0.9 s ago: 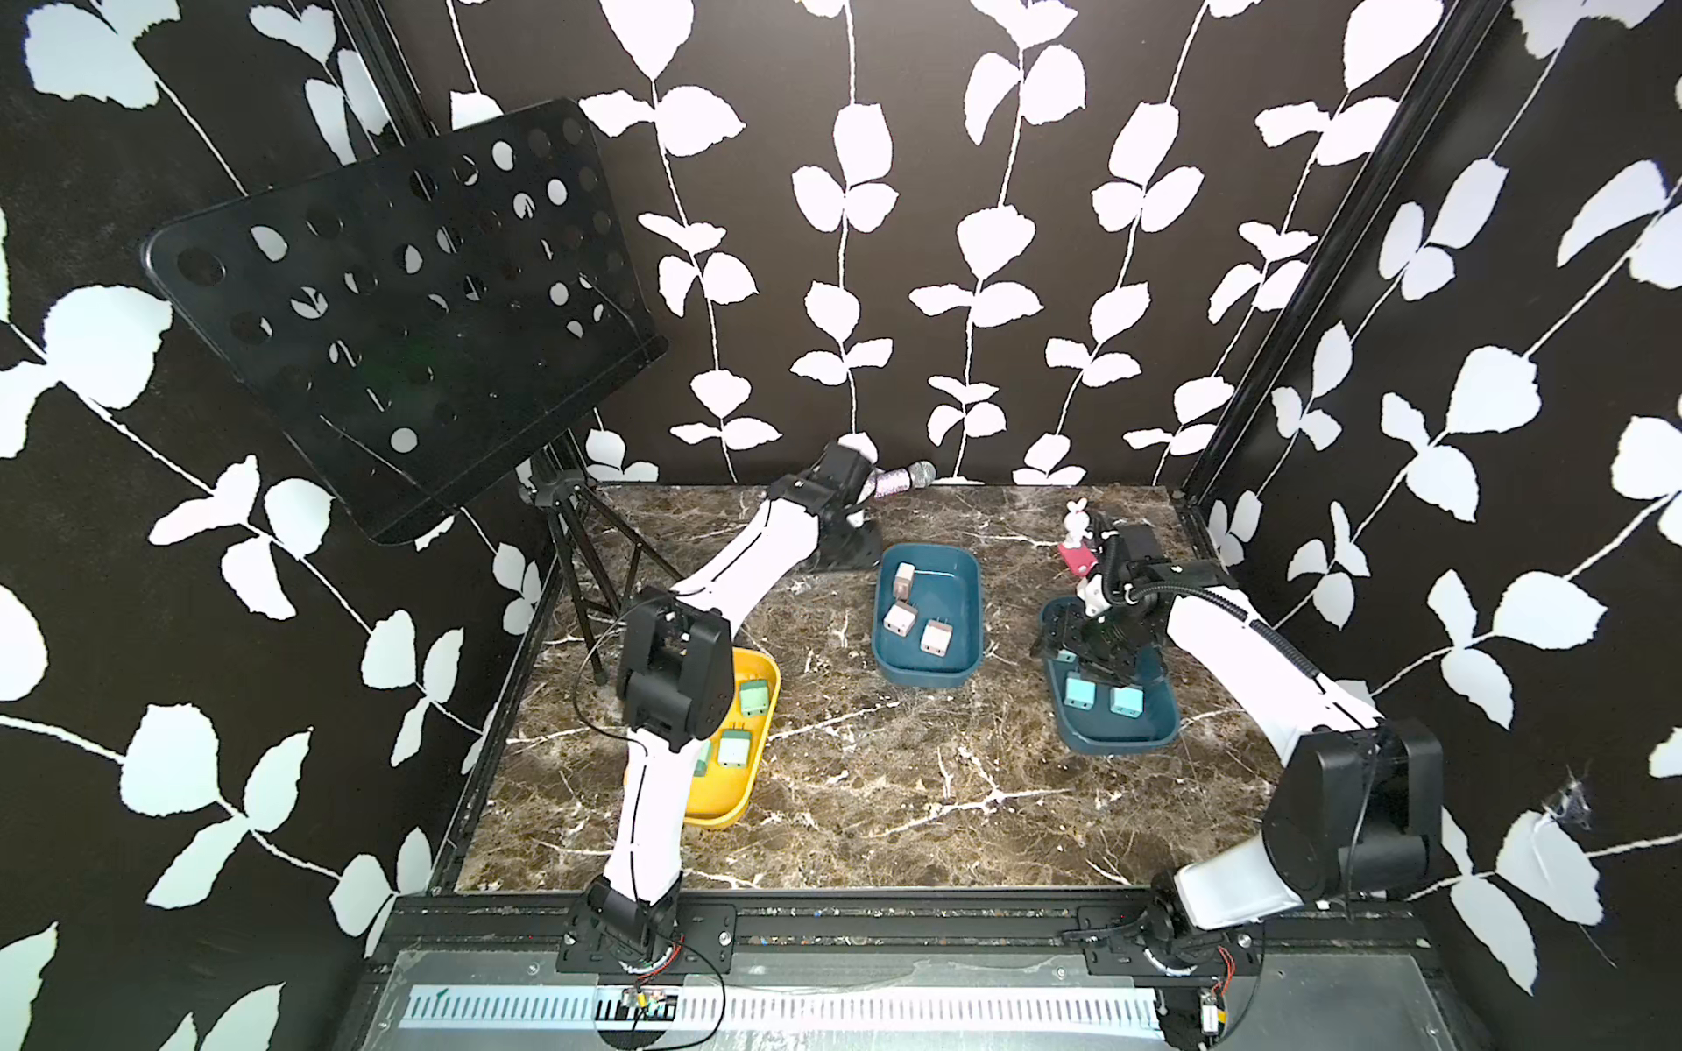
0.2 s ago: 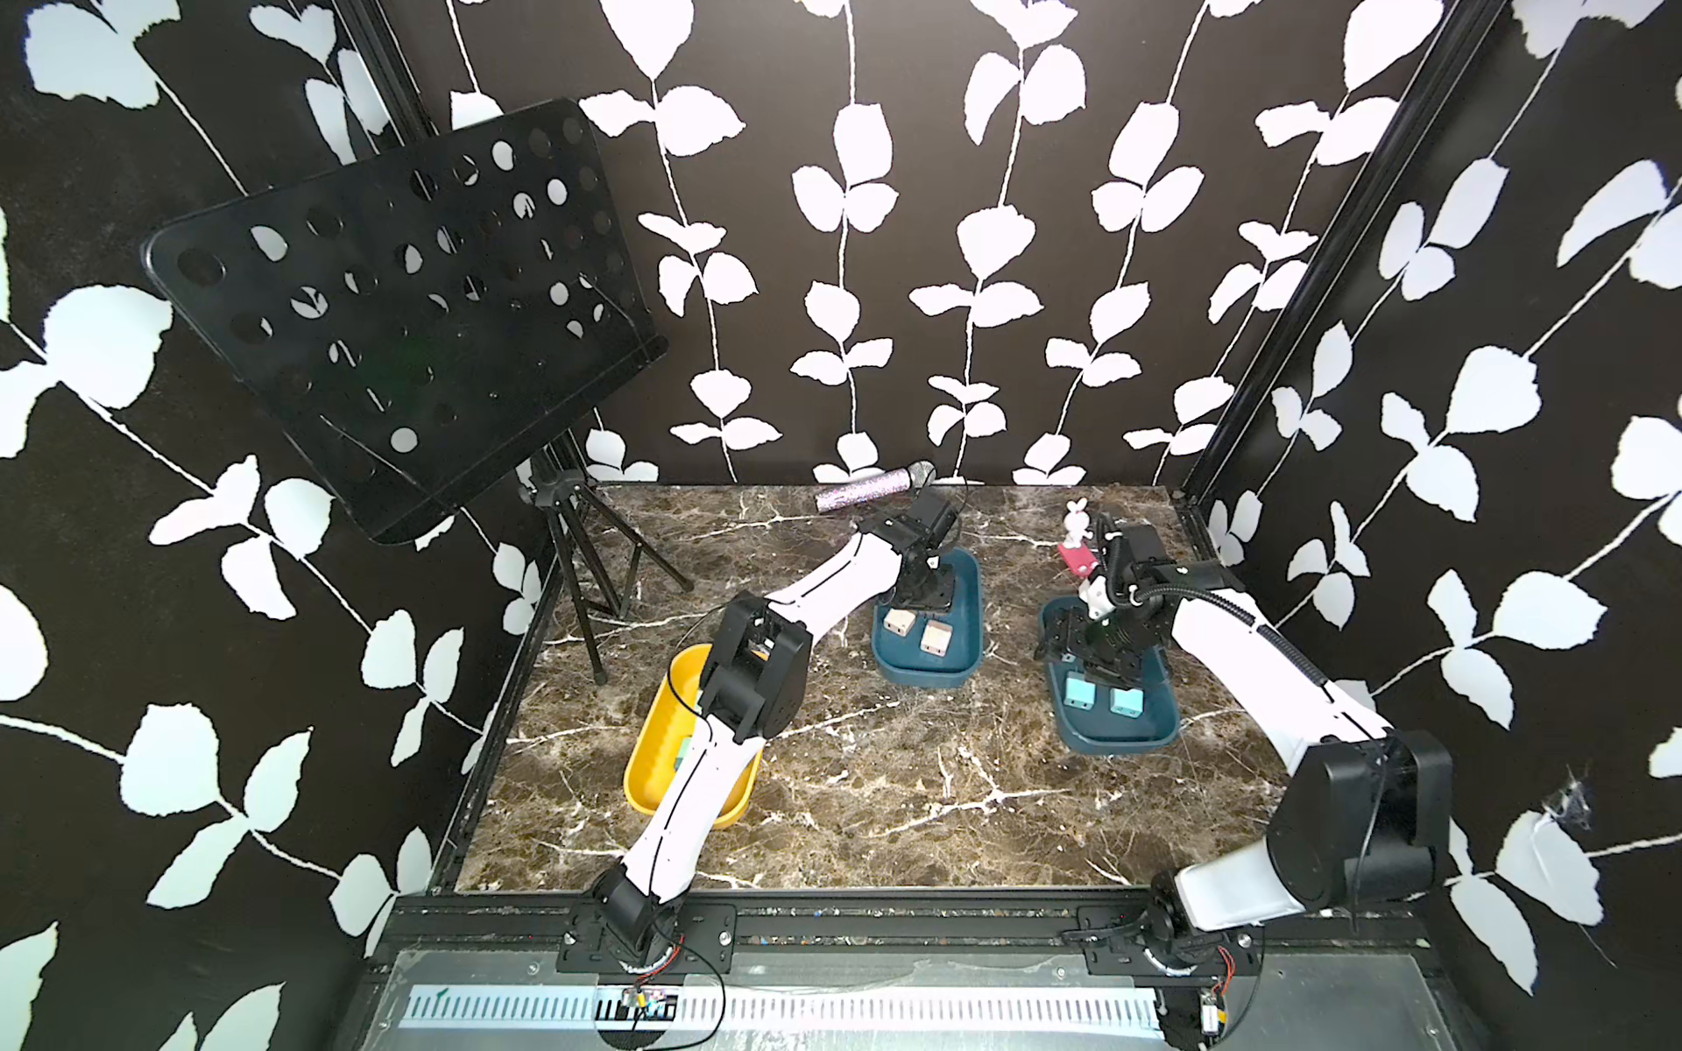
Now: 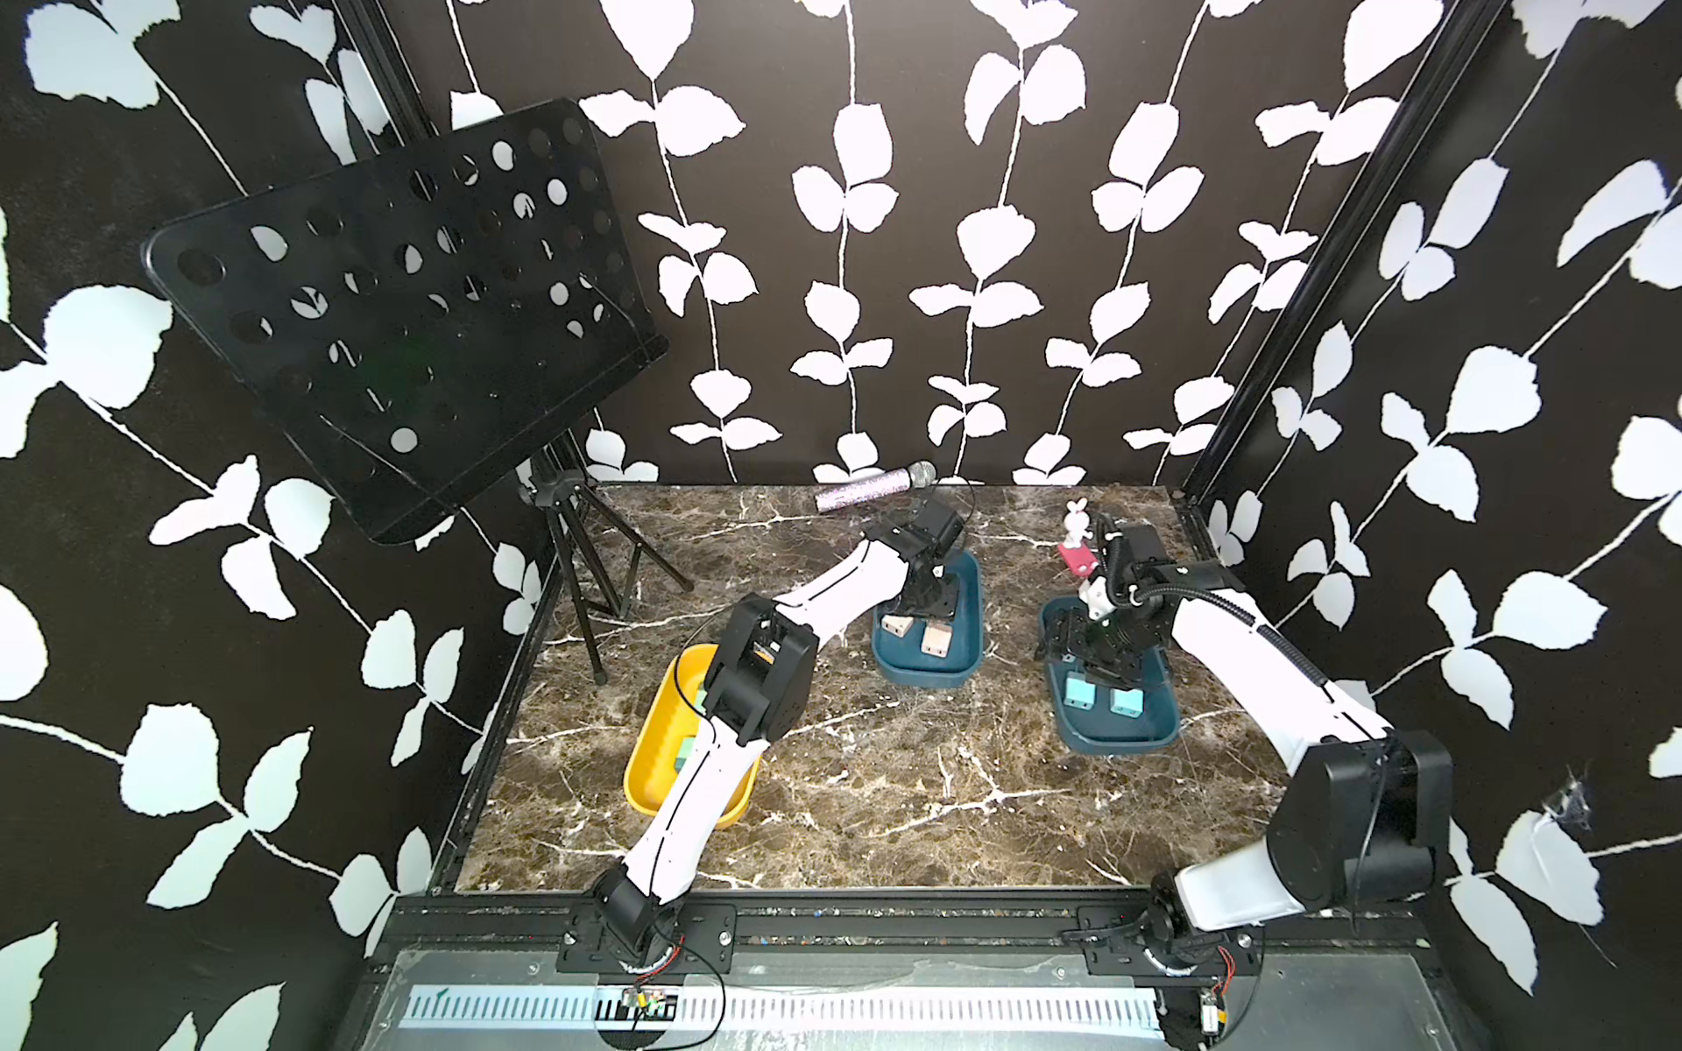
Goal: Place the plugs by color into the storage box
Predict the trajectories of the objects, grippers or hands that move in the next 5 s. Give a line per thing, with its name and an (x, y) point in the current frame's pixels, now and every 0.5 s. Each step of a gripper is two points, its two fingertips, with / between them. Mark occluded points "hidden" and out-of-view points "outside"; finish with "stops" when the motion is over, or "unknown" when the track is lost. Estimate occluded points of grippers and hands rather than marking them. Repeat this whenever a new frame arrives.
yellow storage box: (697, 736) (699, 736) (702, 736) (702, 736) (702, 736) (714, 734) (775, 670) (798, 645) (799, 644) (787, 645) (781, 646)
teal storage box with blue plugs: (1109, 675) (1091, 677) (1073, 678) (1036, 678) (1033, 678) (1033, 678) (1037, 676) (1048, 677) stops
green plug: hidden hidden (710, 699) (710, 699) hidden (720, 699) (763, 650) (778, 631) stops
green plug: hidden hidden (754, 696) (754, 696) hidden hidden (831, 631) stops
green plug: (689, 754) (690, 755) (691, 757) (691, 757) (691, 757) (700, 755) (755, 701) (773, 683) (773, 683) (762, 685) (757, 686)
green plug: hidden hidden (733, 749) (733, 749) (733, 749) (742, 747) (797, 691) (815, 671) (815, 670) (804, 672) (799, 673)
blue plug: (1080, 694) (1065, 692) (1050, 691) (1012, 684) (1009, 683) (1009, 683) (1013, 685) (1023, 690) stops
blue plug: (1127, 702) (1112, 703) (1097, 704) (1052, 709) (1049, 709) (1049, 709) (1054, 709) (1067, 711) stops
robot's left gripper: (923, 610)/(951, 612) (912, 601)/(954, 606) (808, 594)/(858, 594) (787, 690)/(834, 693) (758, 687)/(806, 692) (772, 723)/(799, 727) (849, 638)/(852, 639) (839, 607)/(875, 617) (694, 600)/(761, 601) (670, 632)/(730, 641) (663, 626)/(726, 631)
robot's right gripper: (1037, 656)/(1082, 677) (1039, 661)/(1083, 683) (991, 649)/(1020, 667) (954, 626)/(985, 647) (981, 636)/(1015, 658) (983, 641)/(1018, 663) (990, 643)/(1026, 666) (1037, 625)/(1077, 654) (1108, 628)/(1169, 650) (1101, 633)/(1161, 644) (1081, 636)/(1143, 637)

